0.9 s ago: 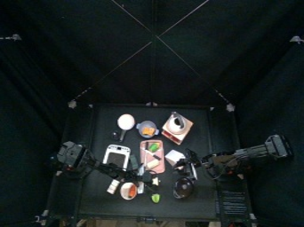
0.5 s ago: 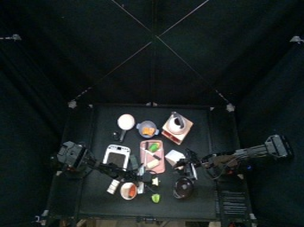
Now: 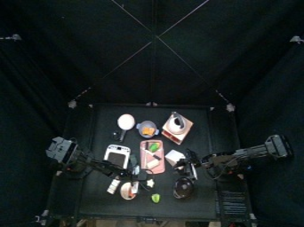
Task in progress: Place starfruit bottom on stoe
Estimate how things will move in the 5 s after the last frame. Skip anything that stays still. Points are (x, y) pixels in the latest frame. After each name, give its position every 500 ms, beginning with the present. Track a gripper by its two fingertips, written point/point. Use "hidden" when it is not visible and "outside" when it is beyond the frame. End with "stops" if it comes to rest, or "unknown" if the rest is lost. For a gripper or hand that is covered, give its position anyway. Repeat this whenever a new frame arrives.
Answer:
pale starfruit piece: (151, 183) (140, 179) (141, 180) (142, 181) (141, 180) (135, 178) (127, 175) (120, 171) (113, 168) (112, 167) (112, 166)
robot's left gripper: (151, 180)/(149, 190) (139, 175)/(139, 184) (140, 177)/(137, 186) (144, 174)/(140, 184) (141, 174)/(137, 183) (136, 174)/(133, 183) (133, 168)/(132, 177) (121, 165)/(121, 174) (113, 164)/(114, 172) (113, 160)/(115, 170) (114, 161)/(116, 171)

